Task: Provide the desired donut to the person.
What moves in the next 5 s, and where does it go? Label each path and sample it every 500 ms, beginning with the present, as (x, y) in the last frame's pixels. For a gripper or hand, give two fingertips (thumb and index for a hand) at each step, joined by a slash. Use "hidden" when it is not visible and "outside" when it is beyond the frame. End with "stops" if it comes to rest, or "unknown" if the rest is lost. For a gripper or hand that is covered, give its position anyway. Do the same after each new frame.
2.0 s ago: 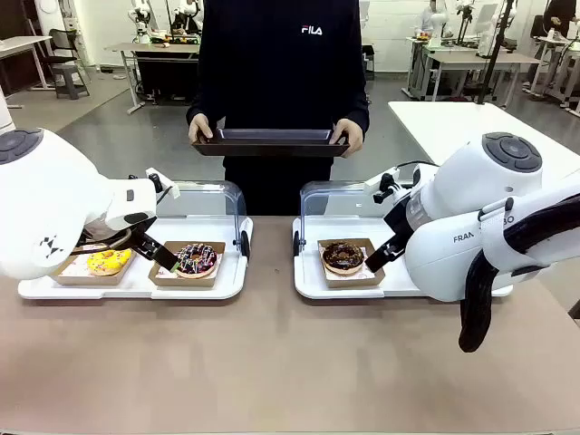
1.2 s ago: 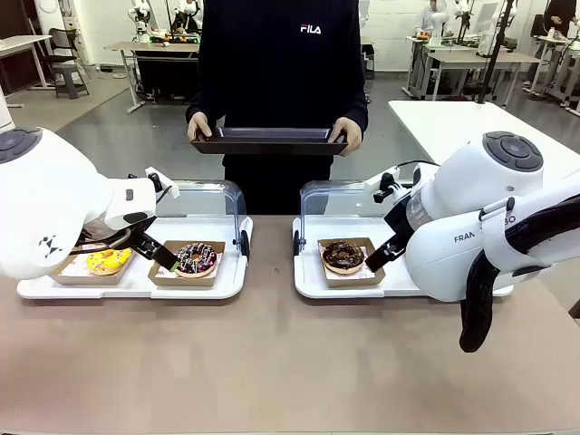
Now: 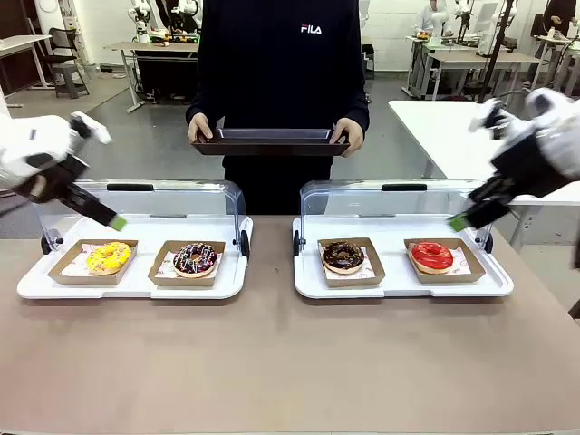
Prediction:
hand on the left: (211, 138)/(195, 143) (211, 138)/(195, 143) (211, 138)/(195, 143) (211, 137)/(194, 142) (210, 137)/(194, 141) (211, 137)/(195, 142) (177, 144)/(161, 159) (126, 166)/(94, 176) (124, 168)/(92, 179) (120, 167)/(92, 179) (120, 165)/(92, 179)
hand on the right: (331, 142)/(343, 156) (331, 142)/(343, 156) (331, 141)/(343, 155) (331, 140)/(343, 154) (331, 140)/(343, 153) (331, 140)/(343, 153) (336, 134)/(344, 151) (333, 133)/(341, 148) (325, 133)/(333, 148) (329, 131)/(337, 148) (339, 131)/(348, 147)
robot's left gripper: (124, 228)/(98, 210) (66, 207)/(46, 187) (47, 211)/(33, 190) stops
robot's right gripper: (468, 203)/(448, 228) (522, 191)/(509, 219) (520, 190)/(512, 220) (516, 181)/(509, 212) stops

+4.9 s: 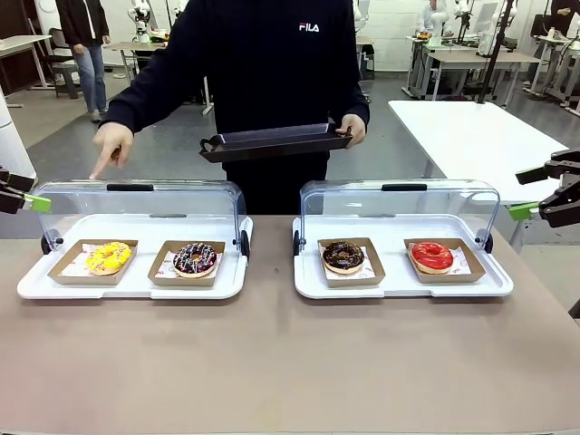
yellow donut in cardboard box: (95, 262) (95, 262) (95, 262) (95, 262) (96, 262) (96, 261) (97, 260) (96, 257) (95, 252) (71, 238) (42, 222)
hand on the left: (121, 166)/(92, 179) (118, 164)/(92, 179) (118, 164)/(92, 179) (118, 164)/(92, 179) (118, 164)/(92, 179) (118, 164)/(92, 179) (119, 164)/(92, 179) (119, 164)/(92, 179) (119, 164)/(92, 179) (144, 161)/(126, 176) (176, 158)/(170, 171)
robot's left gripper: (48, 208)/(35, 187) (49, 208)/(35, 187) (57, 242)/(49, 215) (43, 274)/(49, 241) (42, 285)/(55, 251) (53, 288)/(66, 255) (61, 276)/(65, 265) (61, 282)/(65, 274) (62, 276)/(62, 276) (42, 271)/(42, 271) outside

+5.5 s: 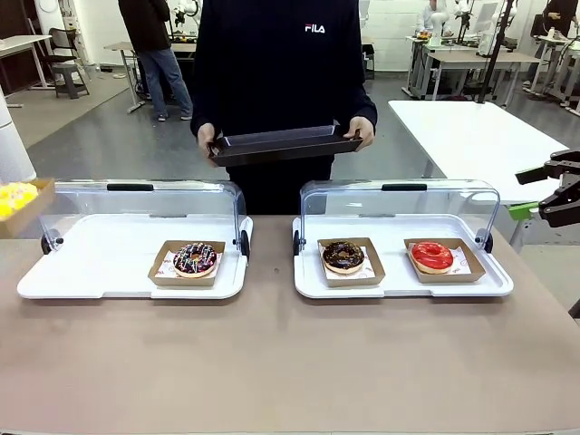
yellow donut in cardboard box: (13, 207) (12, 196) (11, 187) (11, 187) (11, 187) (11, 187) (11, 187) (11, 187) (31, 169) (74, 152) (133, 157)
black serving tray: (285, 146) (283, 146) (281, 146) (278, 146) (271, 146) (259, 154) (259, 168) stops
hand on the left: (208, 154)/(213, 166) (212, 152)/(208, 160) (216, 149)/(204, 156) (214, 148)/(202, 153) (207, 146)/(193, 152) (187, 148)/(168, 158) (183, 158)/(165, 168) (174, 158)/(163, 172) stops
hand on the right: (345, 136)/(356, 150) (342, 136)/(355, 151) (339, 136)/(354, 151) (339, 134)/(353, 151) (341, 131)/(352, 151) (342, 145)/(352, 155) (348, 162)/(358, 172) (349, 166)/(359, 176) stops
robot's left gripper: outside outside outside outside outside outside outside outside outside (54, 149)/(54, 148) (150, 147)/(150, 147)

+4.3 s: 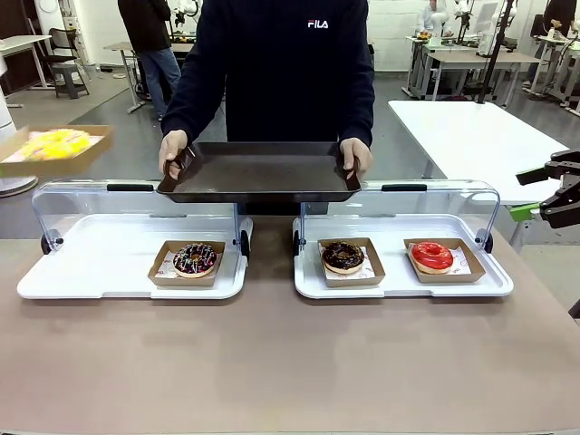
yellow donut in cardboard box: (51, 150) (109, 155) (168, 160) (227, 165) (225, 167) (224, 167) (224, 167) (223, 166) (223, 165) (226, 153) (235, 137)
black serving tray: (259, 172) (259, 172) (259, 172) (259, 172) (259, 172) (259, 172) (259, 172) (259, 171) (259, 171) (262, 158) (269, 142)
hand on the left: (170, 159)/(163, 174) (171, 159)/(163, 174) (171, 159)/(163, 175) (171, 160)/(163, 175) (171, 160)/(163, 175) (171, 160)/(163, 175) (171, 160)/(163, 175) (173, 158)/(164, 174) (175, 156)/(165, 173) (182, 145)/(171, 159) (193, 130)/(184, 143)
hand on the right: (349, 168)/(359, 176) (349, 168)/(359, 176) (349, 168)/(359, 176) (349, 168)/(359, 176) (349, 168)/(359, 176) (349, 168)/(359, 176) (349, 168)/(359, 176) (349, 166)/(359, 175) (348, 165)/(359, 174) (346, 153)/(357, 161) (346, 134)/(354, 148)
robot's left gripper: outside (121, 140)/(121, 139) (177, 164)/(178, 163) (194, 179)/(194, 178) (194, 182)/(194, 182) (187, 185)/(198, 163) (182, 180)/(192, 160) (177, 172)/(189, 148) stops

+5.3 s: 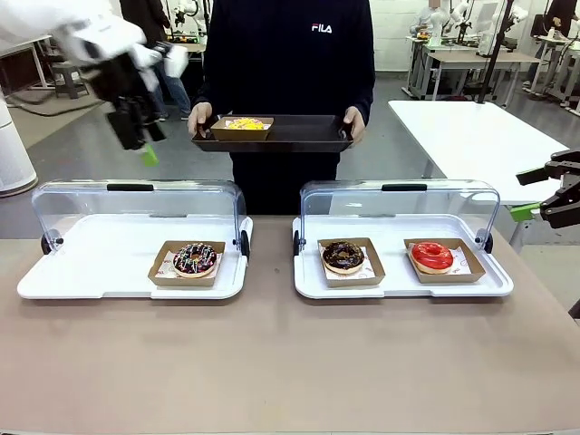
hand on the left: (200, 122)/(192, 135) (200, 122)/(192, 137) (199, 121)/(192, 135) (199, 121)/(191, 134) (198, 120)/(190, 133) (208, 124)/(195, 135) (210, 125)/(197, 137) (213, 126)/(200, 139) (212, 124)/(199, 137) (210, 127)/(201, 140) (209, 130)/(204, 144)
hand on the right: (346, 121)/(353, 142) (349, 125)/(350, 147) (344, 121)/(345, 146) (340, 127)/(345, 145) (336, 134)/(344, 143) (340, 138)/(349, 147) (342, 140)/(353, 145) (343, 139)/(355, 143) (343, 137)/(355, 142) stops
robot's left gripper: (153, 165)/(162, 142) (60, 196)/(70, 177) (29, 241)/(38, 213) (14, 241)/(22, 212) outside/(4, 198) outside outside outside stops

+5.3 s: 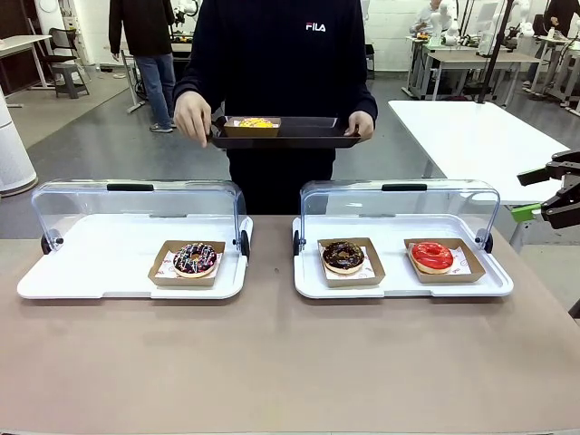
yellow donut in cardboard box: (252, 127) (249, 127) (247, 128) (243, 129) (237, 130) (239, 131) (240, 131) (242, 130) (244, 128) (246, 126) (249, 126)
black serving tray: (285, 132) (282, 132) (279, 132) (275, 133) (270, 135) (270, 135) (273, 134) (275, 133) (276, 132) (278, 130) (281, 130)
hand on the left: (208, 131)/(205, 146) (204, 145)/(197, 160) (200, 158)/(189, 175) (199, 165)/(185, 181) (200, 168)/(185, 181) stops
hand on the right: (347, 134)/(359, 140) (344, 134)/(355, 140) (341, 133)/(352, 141) (335, 133)/(347, 140) (327, 133)/(341, 139) (326, 132)/(341, 137) (329, 130)/(343, 135) (331, 130)/(345, 134) (334, 130)/(347, 136) (338, 131)/(350, 138) (343, 131)/(353, 139)

